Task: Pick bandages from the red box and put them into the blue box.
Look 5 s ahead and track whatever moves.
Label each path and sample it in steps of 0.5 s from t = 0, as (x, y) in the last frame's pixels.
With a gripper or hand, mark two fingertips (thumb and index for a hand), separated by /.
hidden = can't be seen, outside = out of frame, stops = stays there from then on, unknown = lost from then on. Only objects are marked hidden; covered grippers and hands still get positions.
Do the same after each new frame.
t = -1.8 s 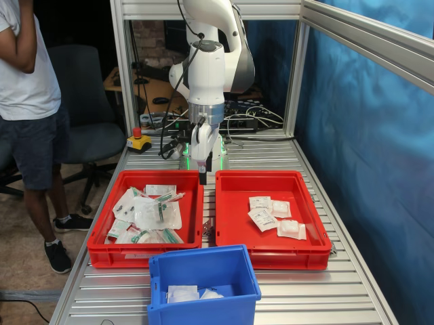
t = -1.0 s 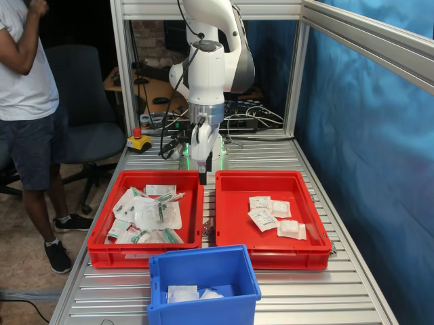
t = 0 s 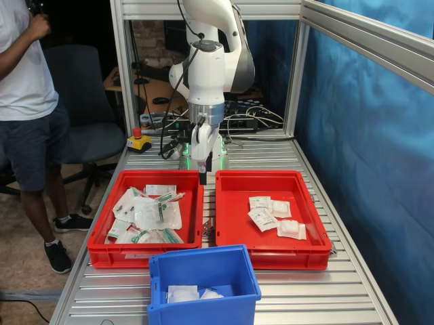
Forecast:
robot gripper: (203, 183)/(209, 171) (203, 183)/(209, 171) (203, 183)/(209, 171) (205, 183)/(210, 171) (221, 183)/(222, 170) (246, 192)/(242, 178) (261, 200)/(255, 186) (273, 208)/(265, 193) (272, 214)/(265, 199) (272, 221)/(265, 204) (273, 226)/(266, 209)
hand on the left: (42, 15)/(49, 24) (22, 19)/(28, 24) (9, 20)/(14, 22) (22, 12)/(29, 16) (28, 12)/(35, 18) (25, 14)/(33, 18) (25, 15)/(32, 19) (25, 16)/(32, 20) stops

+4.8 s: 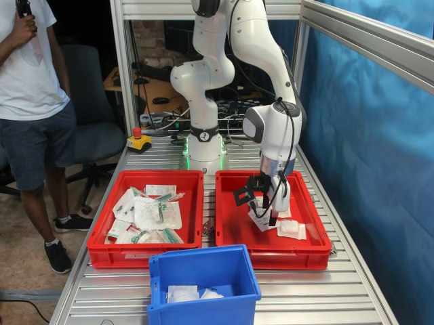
robot gripper: (272, 225)/(265, 208) (276, 227)/(268, 210) (281, 230)/(272, 212) (286, 231)/(277, 213) (290, 231)/(280, 213) (292, 232)/(282, 214) (295, 235)/(284, 218) (293, 238)/(283, 221) (293, 237)/(284, 223) (290, 232)/(288, 229) (288, 233)/(286, 230)
hand on the left: (28, 17)/(35, 21) (28, 17)/(35, 21) (28, 17)/(35, 21) (28, 17)/(35, 21) (28, 17)/(35, 21) (28, 17)/(35, 21) (25, 16)/(31, 20) (15, 7)/(21, 13) (28, 0)/(33, 4) outside (70, 69)/(73, 75)

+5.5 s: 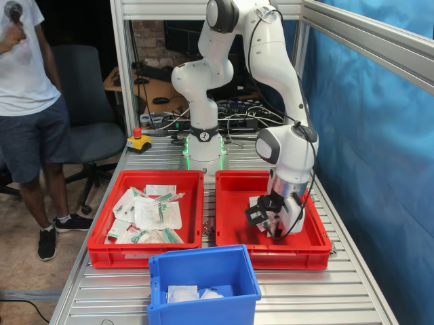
white bandage packet: (280, 227) (270, 215) (260, 204) (244, 190) (222, 172) (210, 165) (215, 191) (215, 200) (214, 209) (213, 248) (212, 295)
robot gripper: (277, 236)/(276, 233) (266, 225)/(265, 222) (254, 214)/(254, 211) (238, 201)/(238, 197) (215, 184)/(216, 181) (202, 180)/(203, 176) (205, 204)/(206, 201) (205, 213)/(206, 209) (205, 222)/(206, 218) stops
hand on the left: (16, 30)/(24, 39) outside outside outside (10, 22)/(17, 29) (31, 3)/(39, 9) outside outside (8, 20)/(16, 30) (12, 25)/(20, 35) (17, 30)/(26, 41)

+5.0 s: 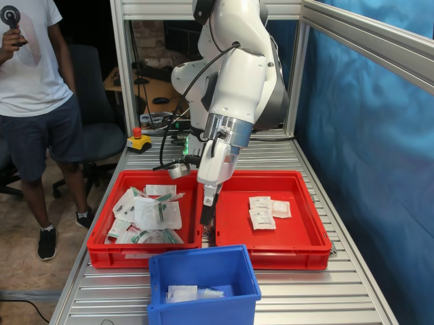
white bandage packet: (212, 295) (222, 289) stops
robot gripper: (204, 225)/(208, 217) (202, 226)/(210, 215) (202, 226)/(211, 215) (200, 226)/(209, 212) (204, 209)/(210, 195) (206, 190)/(211, 176) (201, 176)/(205, 162) (196, 165)/(202, 150) (198, 165)/(203, 150) stops
hand on the left: (17, 30)/(26, 41) (27, 55)/(31, 63) (42, 64)/(46, 70) (74, 71)/(77, 78) (95, 71)/(97, 79) (108, 70)/(110, 79) (104, 71)/(106, 79) stops
hand on the right: outside (79, 97)/(83, 101) (87, 110)/(94, 118) (148, 99)/(160, 100) (165, 98)/(176, 99) (170, 99)/(178, 101) stops

